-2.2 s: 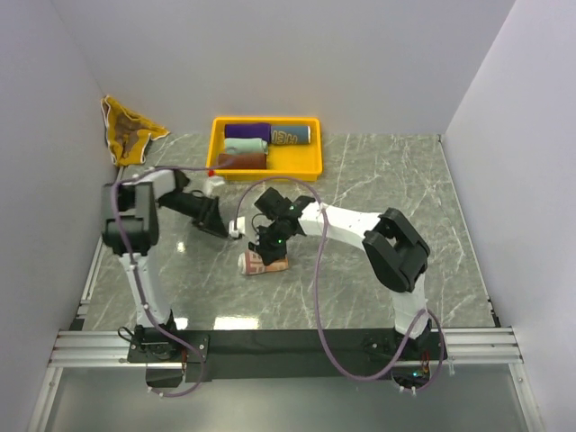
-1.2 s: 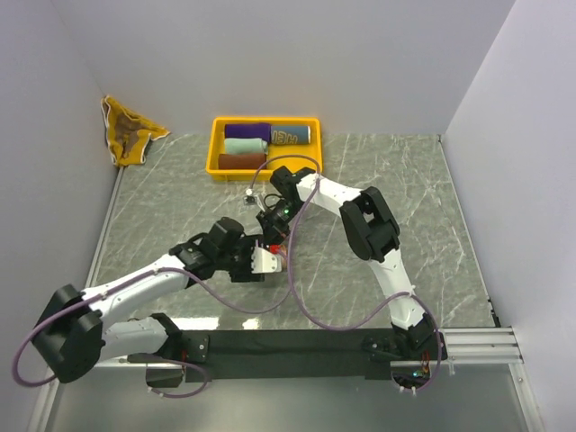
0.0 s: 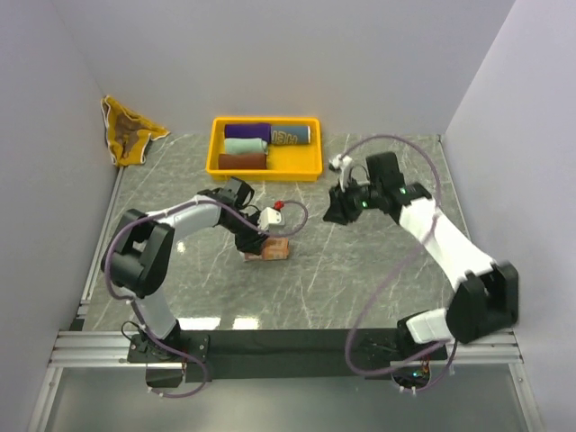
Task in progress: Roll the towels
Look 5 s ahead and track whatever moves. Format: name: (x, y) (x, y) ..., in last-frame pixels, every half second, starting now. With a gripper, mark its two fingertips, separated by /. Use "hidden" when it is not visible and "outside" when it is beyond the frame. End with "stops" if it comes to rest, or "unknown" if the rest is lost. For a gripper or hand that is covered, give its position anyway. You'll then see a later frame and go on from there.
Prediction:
orange patterned rolled towel: (266, 249) (265, 248) (265, 248) (265, 248) (264, 248) (258, 249) (252, 251) (250, 254) (257, 180) (268, 131) (287, 139)
robot's left gripper: (260, 247)/(260, 254) (261, 246)/(261, 252) (260, 246)/(261, 250) (260, 246)/(261, 250) (260, 246)/(260, 250) (252, 246)/(252, 249) (243, 248)/(244, 252) (244, 249)/(246, 252) (243, 194)/(247, 199) (262, 123)/(265, 130) (280, 136)/(282, 142)
robot's right gripper: (323, 218)/(327, 214) (299, 262)/(302, 249) (271, 263)/(275, 243) (270, 257)/(273, 237) (267, 253)/(269, 235) (262, 254)/(261, 240) (256, 255)/(255, 243) (275, 271)/(274, 243) (315, 285)/(318, 256) (335, 255)/(350, 233) (340, 250)/(356, 230)

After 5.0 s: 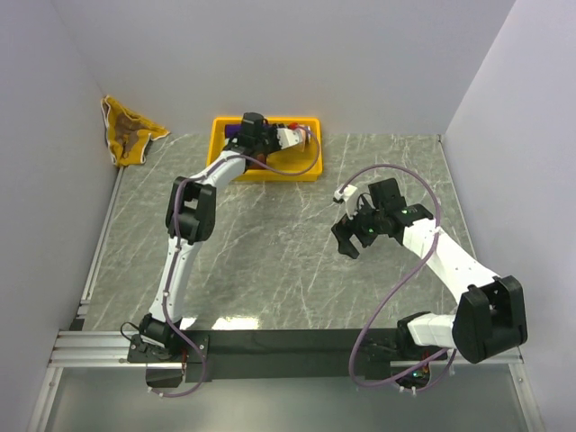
yellow and brown bear towel: (130, 132) (130, 132) (130, 132) (130, 132) (130, 132) (130, 132) (130, 132) (130, 132) (130, 132) (131, 134) (137, 148)
robot's left gripper: (280, 136)/(282, 142) (283, 144)/(285, 151) (285, 147)/(287, 154) (285, 144)/(288, 157) (284, 140)/(290, 162) (284, 131)/(291, 156) (250, 103)/(268, 126) (127, 135)/(151, 137) (131, 161)/(150, 162) (135, 154)/(142, 155) (151, 159)/(151, 159)
robot's right gripper: (340, 250)/(356, 230) (340, 250)/(356, 230) (341, 250)/(358, 230) (341, 249)/(358, 230) (341, 249)/(357, 229) (339, 249)/(356, 229) (338, 245)/(355, 227) (336, 232)/(354, 215) (336, 232)/(354, 217) stops

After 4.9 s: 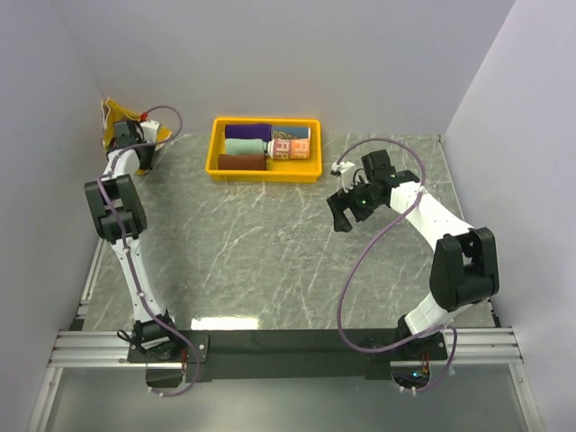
yellow and brown bear towel: (131, 136) (152, 183) (219, 228) (274, 232) (253, 256) (253, 256) (252, 257) (251, 257) (252, 251) (240, 253) (238, 253)
robot's left gripper: (148, 163)/(148, 163) (154, 165)/(154, 165) (230, 197)/(230, 197) (229, 258)/(230, 265) (239, 227)/(247, 238) (273, 252)/(277, 262) (276, 270)/(278, 280) (277, 272)/(277, 272) (232, 213)/(232, 213) (202, 243)/(202, 243) (195, 243)/(195, 243)
robot's right gripper: (336, 228)/(354, 214) (333, 224)/(350, 211) (337, 226)/(353, 215) (357, 224)/(373, 219) (346, 224)/(353, 224) (339, 228)/(345, 228) (339, 228)/(345, 228) (340, 228)/(345, 229) (339, 223)/(344, 223) (294, 219)/(302, 218) (273, 240)/(281, 238)

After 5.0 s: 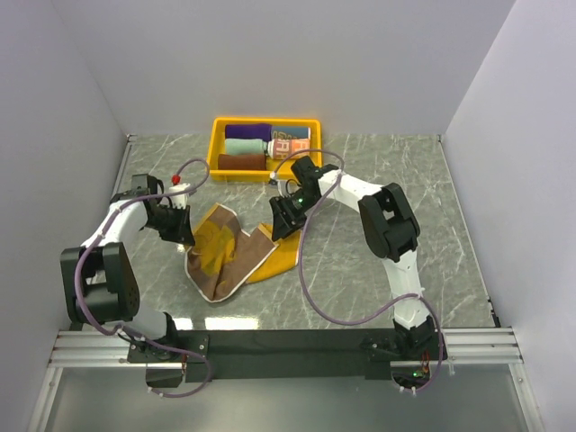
yellow and brown bear towel: (238, 253) (237, 253) (237, 252) (263, 203) (268, 199) (273, 243) (273, 245) stops
robot's left gripper: (195, 243)/(195, 243) (193, 240)/(193, 240) (194, 238)/(194, 238) (180, 182)/(180, 182) (174, 201)/(174, 201) (171, 259)/(182, 266) (185, 253)/(187, 253) (193, 277)/(193, 277) (190, 278)/(190, 278) (197, 237)/(201, 240) (182, 206)/(188, 207)
robot's right gripper: (273, 240)/(281, 238) (270, 246)/(277, 243) (273, 250)/(273, 250) (333, 188)/(333, 188) (359, 216)/(359, 216) (364, 256)/(380, 249) (351, 253)/(355, 250) (350, 267)/(352, 266) (357, 275)/(358, 274) (348, 236)/(356, 231) (359, 221)/(368, 218)

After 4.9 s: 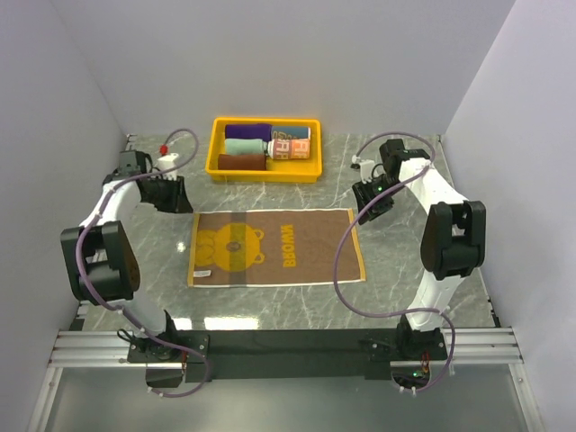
robot's left gripper: (187, 209)/(193, 209) (180, 206)/(186, 205) (189, 215)/(196, 215) (191, 217)/(197, 216) (192, 218)/(198, 218) (195, 215)/(201, 215) (199, 211)/(203, 211) (201, 208)/(202, 208) (193, 209)/(199, 209) (193, 212)/(198, 212) (198, 214)/(198, 214)
robot's right gripper: (359, 223)/(368, 219) (358, 209)/(371, 203) (355, 212)/(366, 209) (350, 212)/(357, 211) (349, 213)/(350, 212) (348, 212)/(348, 212) (347, 212)/(347, 212) (348, 206)/(348, 206) stops

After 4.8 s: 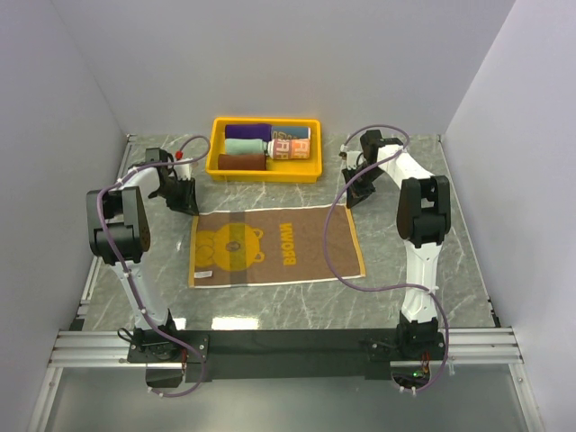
yellow and brown bear towel: (275, 246) (277, 236) (278, 229) (277, 241) (276, 246) stops
robot's left gripper: (195, 213)/(199, 213) (199, 210)/(199, 210) (200, 191)/(200, 191) (190, 212)/(190, 212) (192, 249)/(192, 249) (190, 240)/(190, 240) (194, 266)/(194, 266) (192, 255)/(192, 255) (192, 261)/(192, 261) (192, 261)/(192, 261) (189, 248)/(196, 252)
robot's right gripper: (348, 207)/(348, 207) (353, 205)/(353, 205) (356, 195)/(356, 195) (360, 216)/(360, 216) (360, 237)/(360, 237) (360, 229)/(360, 229) (361, 245)/(361, 245) (361, 241)/(361, 241) (362, 249)/(362, 249) (362, 248)/(362, 248) (359, 238)/(365, 234)

